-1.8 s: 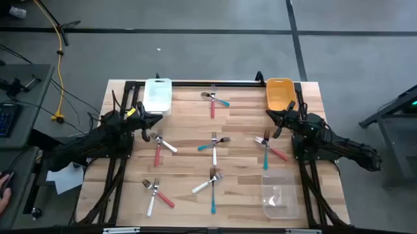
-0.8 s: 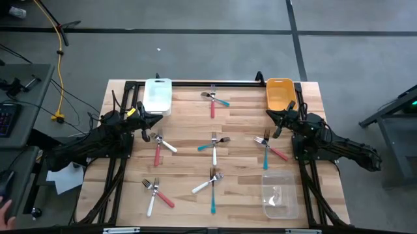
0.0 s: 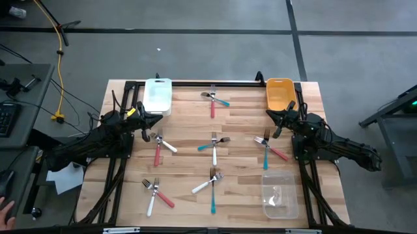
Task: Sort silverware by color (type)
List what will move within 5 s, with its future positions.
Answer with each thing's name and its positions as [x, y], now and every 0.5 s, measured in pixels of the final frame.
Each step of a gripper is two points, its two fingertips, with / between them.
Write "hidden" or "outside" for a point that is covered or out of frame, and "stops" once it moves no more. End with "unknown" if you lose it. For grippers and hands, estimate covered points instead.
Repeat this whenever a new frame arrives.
robot's right gripper: [266, 111]/[266, 111] [266, 111]/[266, 111] [267, 109]/[267, 109] [265, 117]/[265, 117] [271, 119]/[271, 119] [267, 121]/[267, 121] [253, 126]/[253, 126] [256, 135]/[259, 132] [266, 145]/[270, 141] [264, 145]/[268, 141] [264, 142]/[264, 142]

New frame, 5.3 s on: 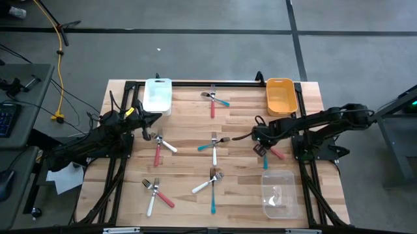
pink-handled fork: [269, 147] [263, 144] [269, 180] [280, 202] [278, 199] [280, 199] [281, 199] [279, 198] stops
robot's left gripper: [162, 114]/[162, 114] [161, 113]/[161, 113] [161, 113]/[161, 113] [162, 114]/[162, 114] [162, 114]/[162, 114] [162, 114]/[162, 114] [162, 114]/[162, 114] [162, 114]/[162, 114] [162, 114]/[162, 114] [165, 118]/[165, 118] [168, 123]/[168, 123]
robot's right gripper: [264, 145]/[264, 144] [254, 142]/[255, 142] [263, 177]/[264, 177] [273, 191]/[273, 190] [276, 186]/[277, 185] [276, 188]/[277, 188] [278, 190]/[279, 190] [276, 193]/[277, 192] [278, 196]/[280, 195] [248, 170]/[248, 169] [211, 149]/[211, 149]

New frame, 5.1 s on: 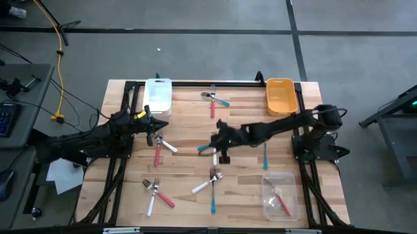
teal-handled fork: [214, 144] [214, 144] [214, 144] [214, 144] [214, 144] [214, 144] [214, 143] [213, 142] [209, 140] [203, 127] [182, 109]
robot's left gripper: [168, 123]/[168, 123] [172, 127]/[172, 127] [180, 127]/[180, 127] [187, 129]/[187, 132] [195, 135]/[196, 140] [206, 140]/[207, 146] [208, 140]/[209, 145] [206, 143]/[206, 144] [203, 141]/[203, 142] [195, 127]/[195, 128] [175, 111]/[176, 112]
robot's right gripper: [209, 145]/[209, 145] [208, 120]/[208, 120] [212, 100]/[212, 100] [212, 95]/[212, 95] [212, 94]/[212, 94] [215, 88]/[215, 88] stops

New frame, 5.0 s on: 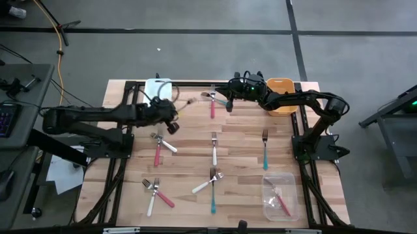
teal-handled fork: [182, 109] [160, 96] [158, 93] [158, 95] [160, 97] [163, 100] stops
robot's left gripper: [175, 111]/[176, 112] [155, 102]/[156, 102] [153, 98]/[154, 99] [153, 101]/[154, 102] [155, 101]/[156, 102] [157, 102]/[158, 103] [154, 96]/[158, 98] [165, 93]/[165, 94] [178, 103]/[178, 103] [179, 111]/[179, 111] [179, 112]/[179, 112]

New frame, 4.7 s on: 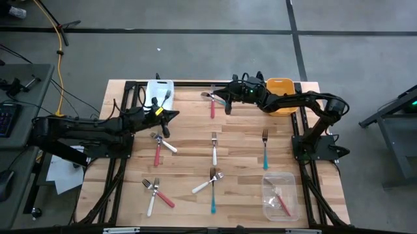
robot's left gripper: [179, 112]/[179, 112] [179, 112]/[179, 112] [179, 112]/[179, 112] [179, 112]/[179, 112] [177, 109]/[177, 109] [178, 122]/[178, 122] [175, 135]/[175, 135] [169, 141]/[169, 145] [171, 144]/[170, 149] [169, 142]/[168, 147] [168, 145]/[166, 148]
robot's right gripper: [213, 93]/[213, 92] [216, 99]/[218, 95] [222, 102]/[225, 97] [220, 104]/[221, 104] [217, 108]/[217, 108] [213, 118]/[213, 118] [211, 134]/[211, 134] [210, 137]/[210, 137] [210, 138]/[210, 138] [211, 139]/[211, 139] [211, 143]/[211, 143]

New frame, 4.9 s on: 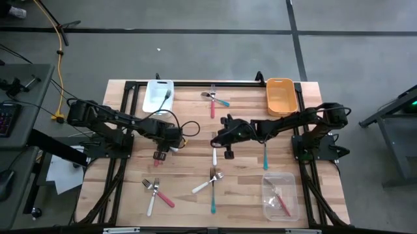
white-handled spoon: [165, 143] [164, 145] [168, 146] [183, 140] [195, 129] [197, 123] stops
robot's left gripper: [168, 144]/[167, 149] [167, 146]/[166, 147] [169, 147]/[168, 149] [191, 141]/[191, 142] [199, 124]/[199, 126] [199, 118]/[199, 119] stops
robot's right gripper: [211, 142]/[211, 142] [211, 145]/[211, 145] [215, 141]/[215, 141] [218, 139]/[218, 138] [214, 140]/[215, 131] [208, 133]/[209, 125] [199, 133]/[200, 125] [199, 131]/[199, 123] [198, 132]/[198, 124] [196, 130]/[196, 123] [196, 127]/[196, 126]

